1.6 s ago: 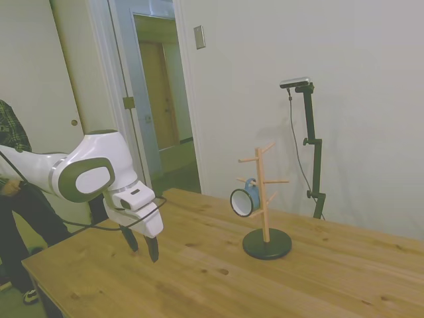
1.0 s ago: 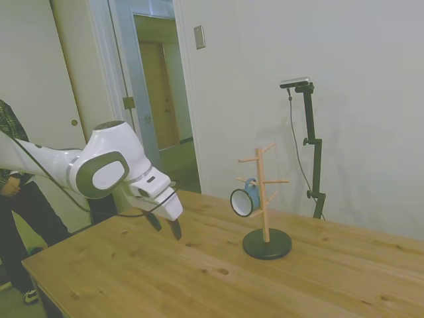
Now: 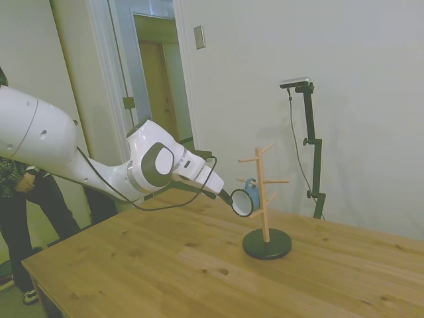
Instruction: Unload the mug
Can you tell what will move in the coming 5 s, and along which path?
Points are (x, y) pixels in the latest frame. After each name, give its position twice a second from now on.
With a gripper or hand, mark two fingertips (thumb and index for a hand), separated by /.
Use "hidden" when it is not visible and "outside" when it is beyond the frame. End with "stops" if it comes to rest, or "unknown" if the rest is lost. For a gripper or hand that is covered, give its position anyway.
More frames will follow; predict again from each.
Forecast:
blue enamel mug: (246, 200) (246, 200) (246, 200) (246, 200) (247, 200) (248, 199) (249, 198) (248, 195) (245, 193) (238, 190) (231, 185)
hand on the left: (30, 184)/(28, 191) (46, 181)/(44, 188) (61, 178)/(59, 185) stops
hand on the right: (21, 181)/(17, 189) (38, 177)/(36, 186) (54, 174)/(54, 182) (58, 173)/(58, 182) stops
gripper: (230, 203)/(214, 197) (242, 201)/(228, 195) (250, 204)/(236, 197) (250, 203)/(239, 197) (246, 201)/(241, 199) (242, 200)/(242, 200) (242, 199)/(242, 199) (242, 193)/(242, 193) (238, 190)/(238, 190) (232, 186)/(232, 186) (225, 182)/(225, 182)

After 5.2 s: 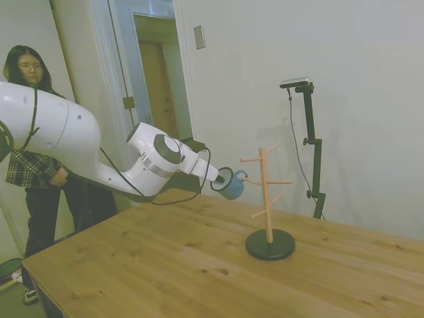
blue enamel mug: (228, 183) (201, 194) (181, 207) (189, 224) (198, 240) stops
gripper: (221, 179)/(221, 179) (183, 187)/(183, 187) (171, 203)/(171, 203) (178, 226)/(178, 226) (188, 236)/(188, 236) (193, 240)/(193, 240) (195, 240)/(195, 240) (195, 239)/(195, 239) stops

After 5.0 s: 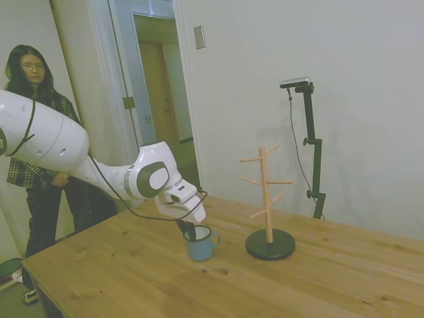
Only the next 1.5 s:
gripper: (192, 238)/(192, 238) (196, 236)/(187, 233) (196, 221)/(181, 217) (183, 208)/(165, 204)

